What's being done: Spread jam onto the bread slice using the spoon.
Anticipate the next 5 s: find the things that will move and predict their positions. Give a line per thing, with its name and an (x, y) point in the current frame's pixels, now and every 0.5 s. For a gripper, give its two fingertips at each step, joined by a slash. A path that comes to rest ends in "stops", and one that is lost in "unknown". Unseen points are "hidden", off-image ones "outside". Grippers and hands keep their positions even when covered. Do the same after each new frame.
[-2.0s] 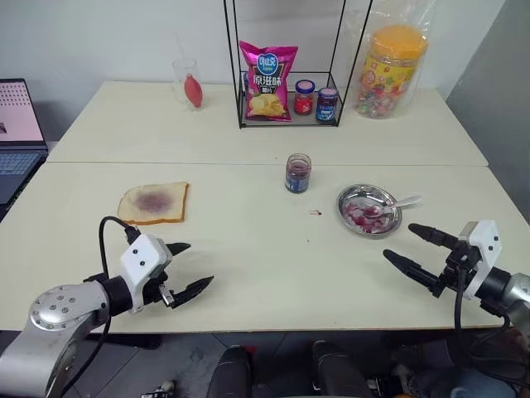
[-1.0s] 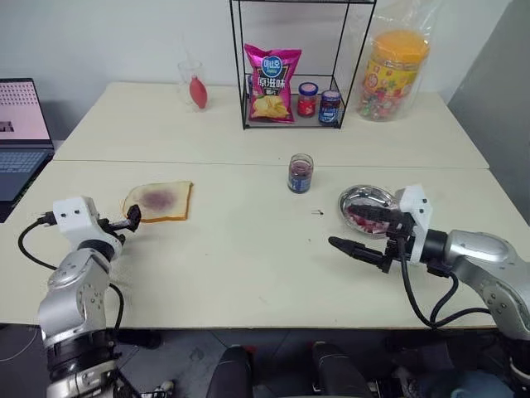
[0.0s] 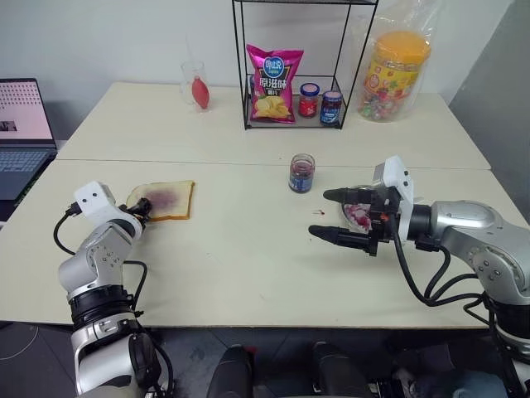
slice of bread: (160, 201) (160, 201) (210, 184) (241, 202) (263, 229) (272, 239) (268, 239) stops
left gripper: (137, 211)/(147, 200) (140, 209)/(143, 204) (186, 182)/(187, 177) (221, 191)/(224, 190) (252, 210)/(256, 213) (267, 214)/(271, 220) (262, 193)/(270, 213) (271, 187)/(277, 224) (271, 209)/(279, 253) (277, 217)/(286, 261) (280, 218)/(287, 262)
right gripper: (308, 229)/(323, 194) (310, 229)/(324, 195) (321, 223)/(336, 190) (331, 245)/(344, 208) (340, 275)/(350, 233) (344, 289)/(353, 245) (346, 285)/(355, 241) (385, 218)/(413, 197) (414, 191)/(441, 201) (407, 182)/(412, 197) (397, 178)/(402, 195)

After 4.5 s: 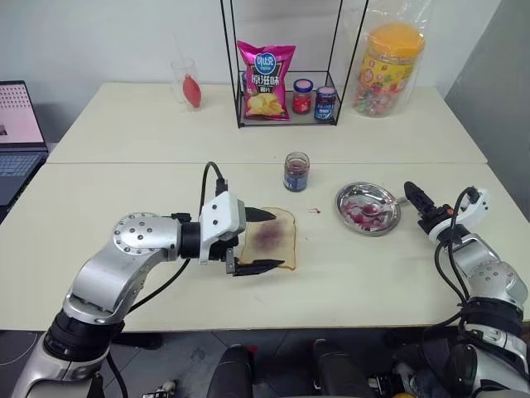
metal spoon: (391, 206) (391, 206) (388, 204) (387, 199) (383, 172) (313, 121) (301, 143) (300, 150) (300, 157) (301, 154) (302, 148)
left gripper: (277, 217)/(286, 261) (280, 218)/(287, 262) (277, 217)/(284, 260) (264, 209)/(275, 250) (234, 199)/(253, 232) (222, 177)/(251, 201) (229, 175)/(258, 199) (231, 173)/(259, 198) stops
right gripper: (407, 182)/(412, 197) (397, 178)/(402, 195) (397, 184)/(400, 193) (397, 176)/(400, 184) (397, 139)/(401, 148) (311, 84)/(314, 92) (292, 114)/(296, 121) (293, 125)/(297, 131) (294, 135)/(298, 141) (300, 132)/(304, 138) (306, 124)/(310, 131)

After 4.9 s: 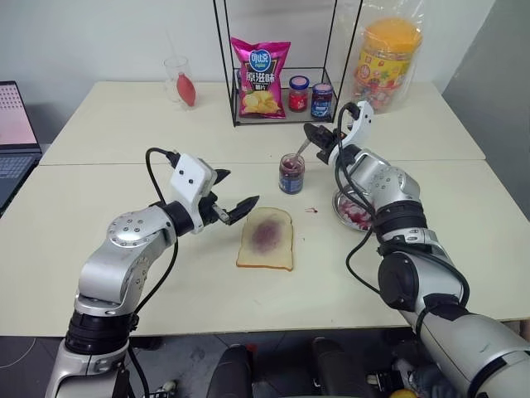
metal spoon: (302, 148) (303, 148) (304, 147) (306, 146) (301, 149) (295, 158) (296, 163) (298, 159) (300, 155) (303, 152) (302, 140)
right gripper: (305, 124)/(309, 131) (310, 122)/(314, 128) (316, 120)/(319, 127) (316, 118)/(319, 126) (302, 120)/(306, 128) (289, 134)/(292, 140) (294, 142)/(298, 148) (301, 135)/(305, 142) (308, 129)/(312, 137) (313, 127)/(317, 134) (316, 114)/(320, 121)

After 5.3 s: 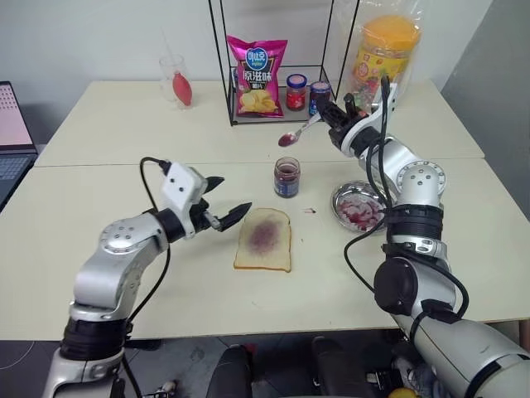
metal spoon: (301, 130) (287, 152) (275, 184) (263, 216) (269, 209) (264, 220) (275, 215) (274, 215) (272, 223) (286, 213) (330, 191)
left gripper: (224, 178)/(253, 202) (219, 198)/(244, 226) (219, 218)/(242, 249) (219, 239)/(239, 273) (216, 237)/(235, 270) (214, 235)/(234, 268) (215, 232)/(235, 265) (217, 232)/(236, 265) (217, 235)/(236, 268) (221, 233)/(240, 268) (253, 219)/(270, 257)
right gripper: (318, 102)/(321, 109) (294, 122)/(298, 129) (272, 156)/(276, 162) (250, 190)/(254, 195) (262, 181)/(266, 187) (267, 189)/(270, 195) (282, 186)/(286, 192) (279, 186)/(283, 192) (276, 195)/(280, 202) (293, 184)/(297, 191) (343, 160)/(347, 169)

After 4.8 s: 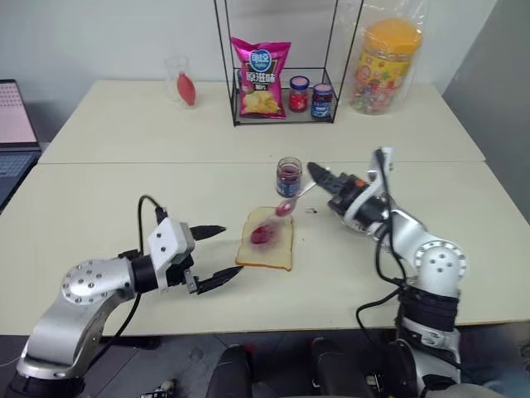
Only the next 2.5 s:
metal spoon: (298, 197) (377, 183) (386, 197) (383, 202) (380, 205) (379, 206)
left gripper: (227, 229)/(244, 265) (293, 204)/(310, 244) (324, 199)/(342, 237) (326, 195)/(344, 232) (303, 185)/(327, 219) (259, 170)/(282, 202)
right gripper: (308, 163)/(312, 172) (396, 156)/(399, 165) (402, 174)/(404, 183) (395, 176)/(403, 187) (401, 170)/(418, 176) (404, 167)/(428, 165)

